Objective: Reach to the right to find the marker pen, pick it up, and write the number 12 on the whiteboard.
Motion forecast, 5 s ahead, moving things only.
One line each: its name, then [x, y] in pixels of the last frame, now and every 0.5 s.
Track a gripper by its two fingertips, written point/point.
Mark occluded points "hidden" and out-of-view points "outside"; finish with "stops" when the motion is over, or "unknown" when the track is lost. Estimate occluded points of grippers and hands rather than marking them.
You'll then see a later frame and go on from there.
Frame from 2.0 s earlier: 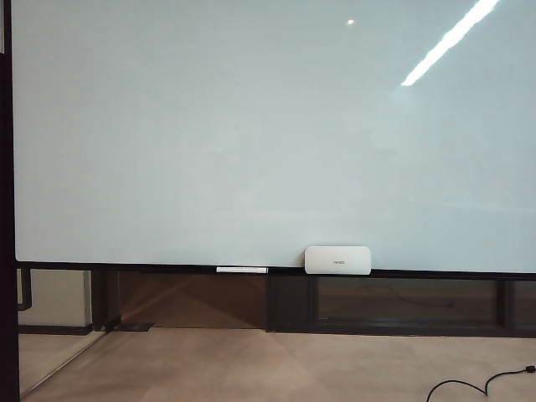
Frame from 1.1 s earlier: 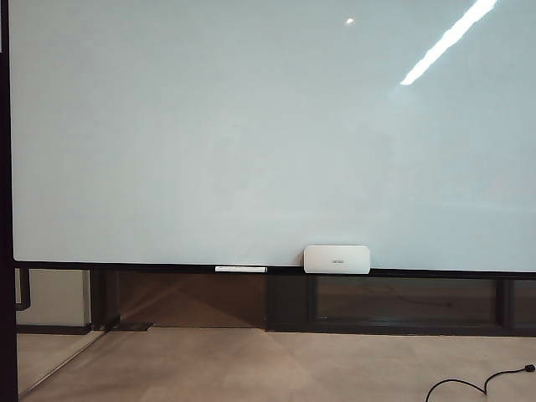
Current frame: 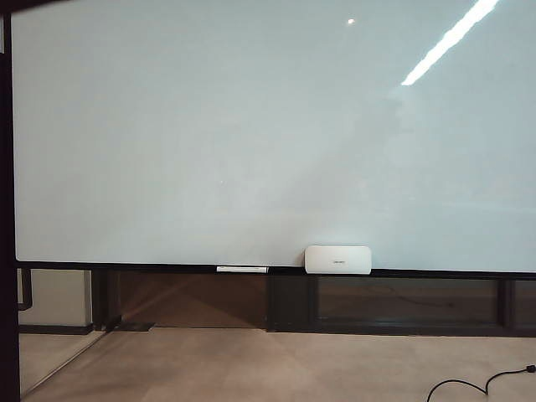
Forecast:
robot's left gripper: outside [131, 11]/[131, 11] [143, 34]/[143, 34] [149, 42]/[149, 42] [148, 77]/[148, 77] [159, 123]/[159, 123] [178, 153]/[178, 153] [195, 169]/[195, 169] [191, 170]/[191, 170] [190, 172]/[190, 172] [187, 173]/[187, 173]

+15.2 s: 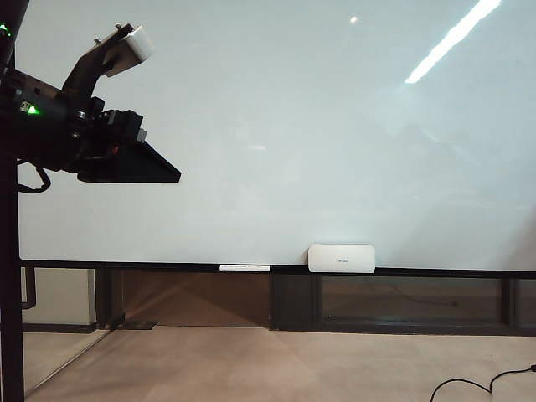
robot's left gripper: [185, 175]/[185, 175] [185, 175]/[185, 175] [195, 169]/[195, 169] [201, 132]/[201, 132] [186, 62]/[186, 62] outside outside outside stops
robot's right gripper: outside outside outside outside outside outside outside outside outside outside [281, 4]/[288, 7]

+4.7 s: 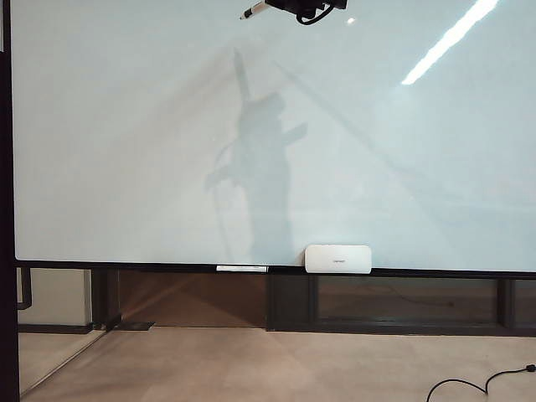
white marker pen with black tip: [262, 6] [271, 9] [280, 12] [290, 15] [292, 20] [291, 28] [288, 48] [285, 77] [282, 97] [284, 59] [294, 21]
robot's right gripper: outside/[275, 2] [288, 5]/[295, 7] [286, 13]/[293, 15] [293, 12]/[300, 14] [297, 13]/[304, 14] [295, 26]/[302, 28] [292, 52]/[299, 54] [286, 85]/[292, 87] [284, 109]/[291, 110] [282, 58]/[289, 60] [296, 25]/[303, 26]

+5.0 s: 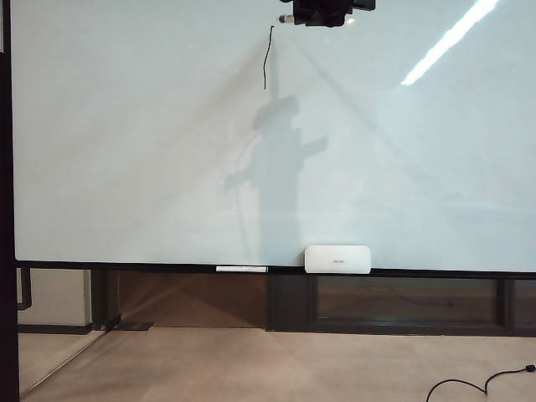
white marker pen with black tip: [295, 18] [303, 15] [304, 17] [302, 23] [303, 28] [307, 29] [312, 28] [320, 29] [327, 30] [328, 45] [327, 57]
robot's right gripper: [296, 23]/[303, 24] [303, 18]/[311, 19] [307, 20]/[314, 21] [303, 30]/[310, 31] [308, 32]/[315, 33] [308, 35]/[314, 36] [316, 39]/[323, 40] [326, 43]/[333, 43] [329, 48]/[336, 49] [329, 62]/[336, 63] [328, 75]/[335, 75]

